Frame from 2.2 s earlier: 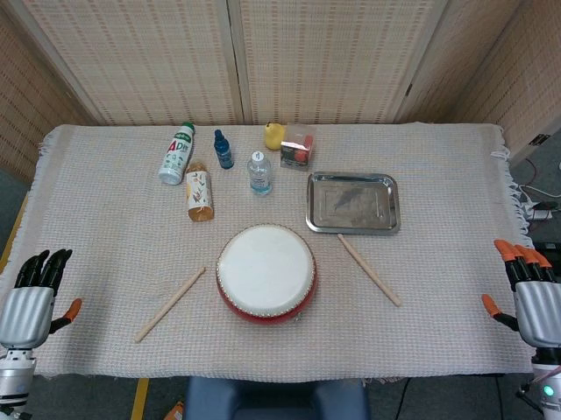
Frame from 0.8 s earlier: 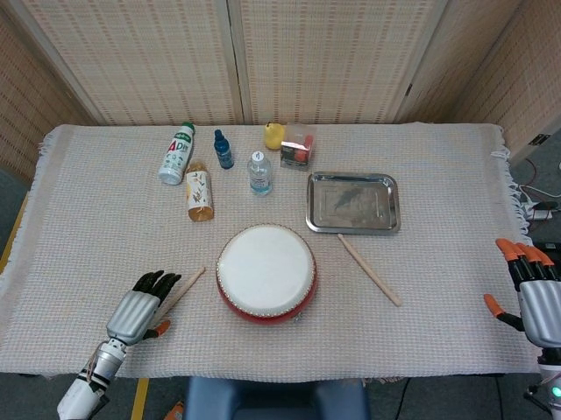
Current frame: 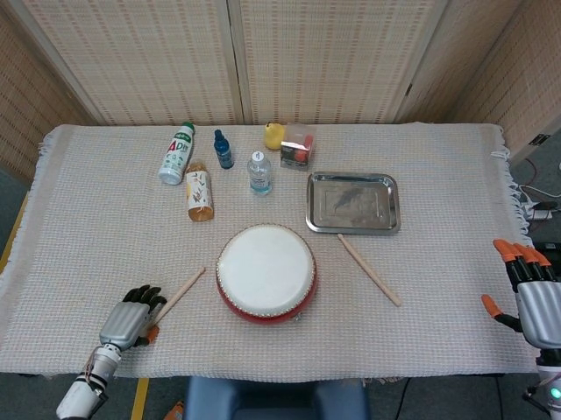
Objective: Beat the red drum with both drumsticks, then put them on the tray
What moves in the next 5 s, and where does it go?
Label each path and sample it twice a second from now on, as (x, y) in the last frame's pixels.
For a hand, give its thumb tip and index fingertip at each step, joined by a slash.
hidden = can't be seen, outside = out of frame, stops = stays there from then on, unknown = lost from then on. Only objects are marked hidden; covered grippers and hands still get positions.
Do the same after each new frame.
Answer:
wooden drumstick: (170, 305) (168, 304) (165, 314) (165, 318) (165, 318) (160, 319) (148, 320) (143, 316) stops
left robot hand: (156, 329)/(166, 302) (151, 324)/(160, 305) (144, 330)/(152, 317) (147, 329)/(157, 312) (150, 331)/(161, 307) (145, 332)/(154, 310) (135, 324)/(140, 311) (140, 322)/(146, 305) (156, 325)/(160, 311) stops

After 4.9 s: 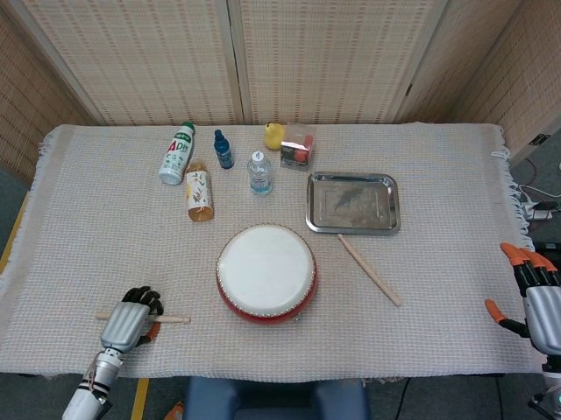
wooden drumstick: (143, 318) (142, 311) (136, 298) (141, 293) (132, 302) (139, 312) (128, 323) (125, 312) (128, 302) (129, 307) (120, 309)
left robot hand: (159, 323)/(161, 313) (156, 315)/(158, 308) (141, 295)/(144, 293) (137, 283)/(149, 283) (138, 279)/(142, 261) (139, 288)/(142, 277) (140, 302)/(141, 298) (136, 289)/(136, 285) (139, 282)/(137, 279) (147, 296)/(145, 293) (138, 299)/(141, 299)
right robot hand: (487, 301)/(502, 244) (486, 299)/(501, 243) (486, 294)/(501, 237) (486, 287)/(500, 228) (486, 288)/(500, 229) (485, 289)/(498, 230) stops

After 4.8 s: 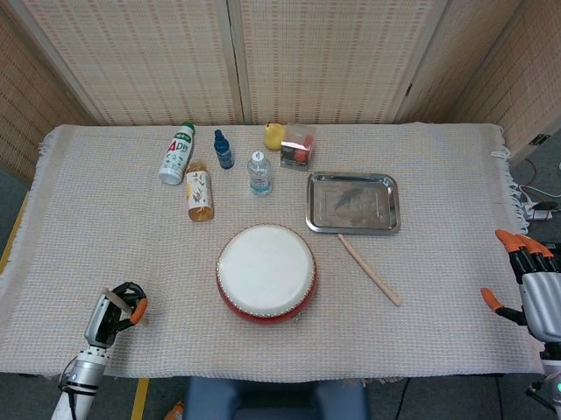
wooden drumstick: (124, 307) (116, 311) (119, 313) (120, 319) (132, 315) (135, 309) (128, 305) (125, 297) (129, 291) stops
left robot hand: (145, 299)/(144, 297) (134, 299)/(138, 302) (141, 301)/(141, 304) (148, 306)/(144, 307) (156, 307)/(148, 309) (156, 304)/(147, 309) (144, 302)/(139, 304) (127, 286)/(123, 292) (126, 276)/(122, 284) stops
right robot hand: (483, 289)/(497, 231) (481, 288)/(494, 230) (482, 289)/(496, 231) (483, 289)/(498, 231) (484, 288)/(498, 230) (483, 288)/(497, 230) (480, 291)/(492, 233) (463, 295)/(471, 241) (409, 286)/(409, 247) (377, 277)/(373, 251) (363, 278)/(357, 256)

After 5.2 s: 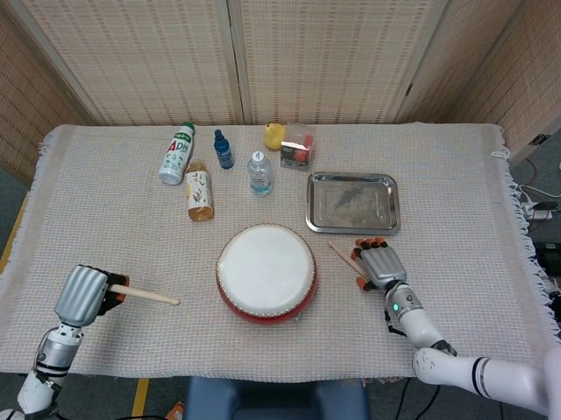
wooden drumstick: (363, 273) (360, 283) (362, 282) (367, 279) (368, 278) (372, 274) (371, 274) (370, 269) (375, 261) (384, 254) (388, 254)
right robot hand: (359, 279)/(352, 258) (364, 292)/(357, 274) (382, 294)/(374, 274) (394, 288)/(388, 267) (393, 291)/(386, 270) (388, 281)/(384, 262) (355, 274)/(352, 261) (350, 271)/(350, 262) (366, 259)/(364, 251) (385, 247)/(379, 241) (390, 252)/(377, 250)

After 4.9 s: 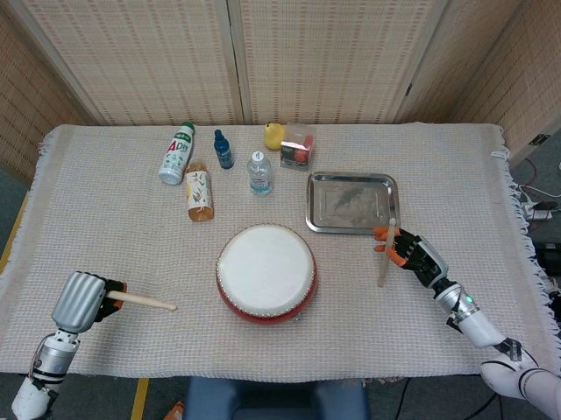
wooden drumstick: (125, 297) (126, 299) (126, 300) (127, 300) (127, 301) (127, 302) (126, 301) (128, 298) (147, 286) (185, 274) (196, 259)
wooden drumstick: (387, 253) (393, 258) (404, 263) (409, 267) (408, 271) (404, 281) (395, 274) (387, 268) (367, 250) (327, 232) (320, 238)
left robot hand: (125, 284)/(121, 291) (126, 286)/(122, 293) (126, 287)/(122, 294) (127, 287)/(123, 294) (127, 288)/(123, 295) (127, 289)/(123, 296) (126, 288)/(122, 295) (128, 285)/(124, 292) (145, 271)/(140, 279) (179, 260)/(175, 265) (194, 250)/(189, 253)
right robot hand: (388, 250)/(376, 249) (394, 259)/(382, 257) (391, 268)/(381, 269) (384, 276)/(379, 277) (376, 282)/(377, 282) (369, 287)/(378, 285) (367, 281)/(380, 285) (369, 273)/(380, 280) (367, 255)/(378, 258) (338, 233)/(346, 236) (332, 239)/(338, 240)

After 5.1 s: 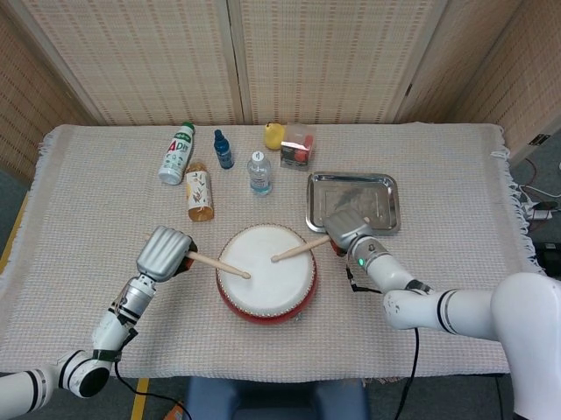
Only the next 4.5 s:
wooden drumstick: (197, 256) (200, 258) (198, 252) (200, 252) (200, 254) (200, 255) (202, 257) (203, 258) (193, 252) (174, 245)
wooden drumstick: (321, 241) (310, 234) (313, 240) (313, 238) (312, 240) (310, 237) (306, 235) (308, 231) (315, 235) (332, 225)
left robot hand: (195, 249)/(191, 251) (198, 249)/(194, 252) (197, 244)/(192, 247) (198, 244)/(194, 247) (198, 246)/(193, 249) (197, 246)/(192, 249) (198, 248)/(194, 252) (199, 249)/(195, 252) (190, 243)/(185, 247) (171, 235)/(165, 240)
right robot hand: (332, 241)/(338, 242) (321, 233)/(329, 234) (324, 240)/(331, 240) (325, 237)/(332, 238) (323, 240)/(330, 240) (320, 237)/(327, 238) (317, 235)/(325, 236) (319, 230)/(327, 232) (326, 235)/(333, 236) (341, 227)/(350, 229)

